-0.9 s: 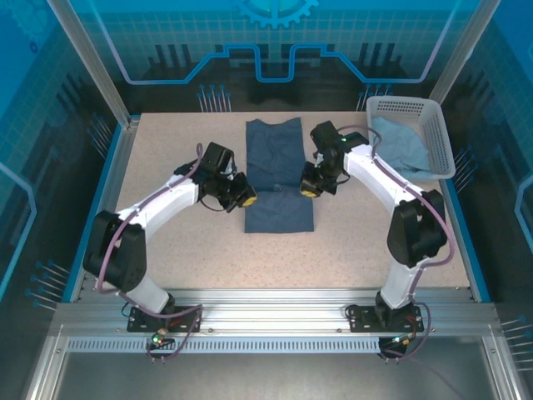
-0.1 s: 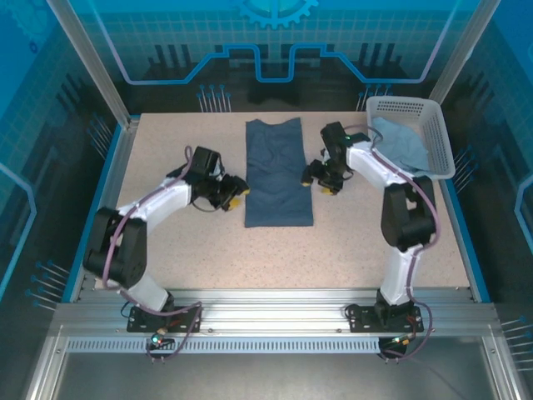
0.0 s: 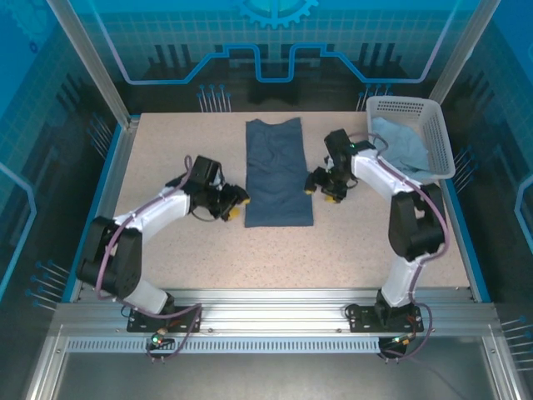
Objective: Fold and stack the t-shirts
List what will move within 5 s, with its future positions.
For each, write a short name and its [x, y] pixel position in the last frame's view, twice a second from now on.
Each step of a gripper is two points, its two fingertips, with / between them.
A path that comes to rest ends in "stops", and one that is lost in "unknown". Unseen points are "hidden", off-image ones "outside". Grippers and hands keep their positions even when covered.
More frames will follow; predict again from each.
dark blue t-shirt: [277, 175] [277, 175] [277, 172] [276, 175] [273, 213] [272, 196] [272, 186] [272, 182] [272, 182] [264, 176] [259, 172]
robot's left gripper: [236, 208]/[246, 199] [241, 231]/[249, 221] [253, 215]/[253, 214] [246, 222]/[247, 221] [240, 262]/[240, 262] [240, 214]/[240, 214] [239, 163]/[239, 163] [237, 156]/[242, 148] [278, 187]/[283, 180] [264, 180]/[267, 172] [262, 192]/[266, 179]
robot's right gripper: [310, 189]/[325, 197] [308, 214]/[321, 224] [308, 220]/[312, 222] [308, 219]/[308, 219] [308, 260]/[308, 260] [303, 209]/[303, 209] [298, 165]/[298, 165] [292, 143]/[306, 156] [314, 169]/[320, 173] [319, 175]/[324, 179] [321, 184]/[327, 188]

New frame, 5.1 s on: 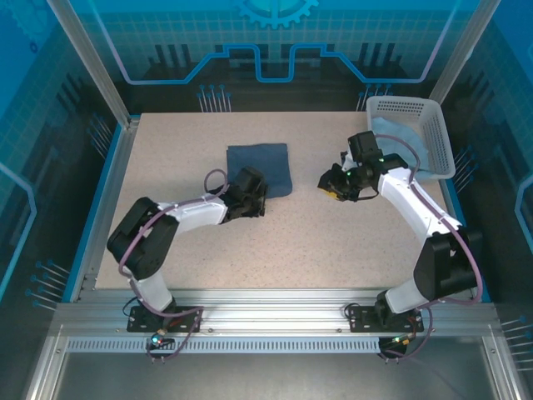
dark blue t-shirt: [259, 172] [259, 170] [231, 151] [181, 142] stops
robot's left gripper: [260, 200]/[263, 187] [259, 193]/[259, 188] [220, 171]/[220, 171] [173, 163]/[173, 163] [176, 160]/[172, 148] [189, 137]/[188, 130] [197, 150]/[196, 138] [179, 153]/[192, 130] [140, 209]/[171, 198] [157, 197]/[187, 193] [158, 194]/[187, 189]
robot's right gripper: [321, 185]/[327, 189] [326, 186]/[332, 190] [326, 188]/[332, 193] [326, 189]/[332, 194] [325, 190]/[331, 194] [324, 190]/[330, 195] [325, 190]/[332, 195] [330, 151]/[349, 168] [368, 182]/[398, 194] [362, 192]/[391, 197] [355, 187]/[383, 189]

